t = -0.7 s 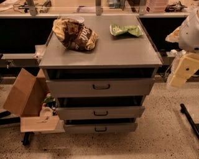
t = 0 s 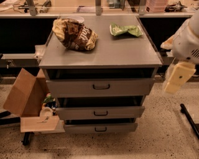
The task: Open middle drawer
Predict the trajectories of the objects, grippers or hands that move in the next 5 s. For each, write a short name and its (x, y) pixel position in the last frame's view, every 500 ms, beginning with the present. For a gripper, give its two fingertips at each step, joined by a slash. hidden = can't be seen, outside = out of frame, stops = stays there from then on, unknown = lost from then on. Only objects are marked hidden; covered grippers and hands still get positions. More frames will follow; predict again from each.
robot gripper: (161, 46)/(167, 94) (140, 70)/(147, 117) (131, 84)/(138, 128) (127, 93)/(134, 133) (124, 102)/(130, 139) (122, 104)/(128, 138) (120, 105)/(126, 137) (119, 106)/(125, 135) (118, 105)/(124, 132) (118, 104)/(123, 128) (118, 105)/(121, 124)

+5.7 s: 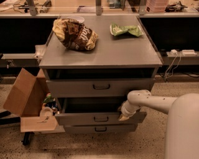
gray drawer with black handle: (101, 112) (101, 112) (101, 112) (101, 112) (101, 112) (101, 113) (101, 115) (101, 117) (101, 120) (101, 121) (102, 123)
robot gripper: (118, 110)/(119, 120) (118, 110)/(119, 120) (118, 110)/(119, 120) (118, 109)/(120, 123) (117, 107)/(122, 129) (117, 107)/(123, 133) (117, 113)/(121, 132) (117, 120)/(120, 132) (118, 126)/(120, 133) (119, 129)/(120, 136) (119, 131)/(121, 139)

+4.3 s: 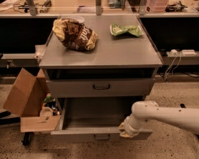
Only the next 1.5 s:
robot gripper: (119, 128)/(120, 135) (119, 130)/(121, 138) (120, 133)/(121, 140) (120, 134)/(121, 142)

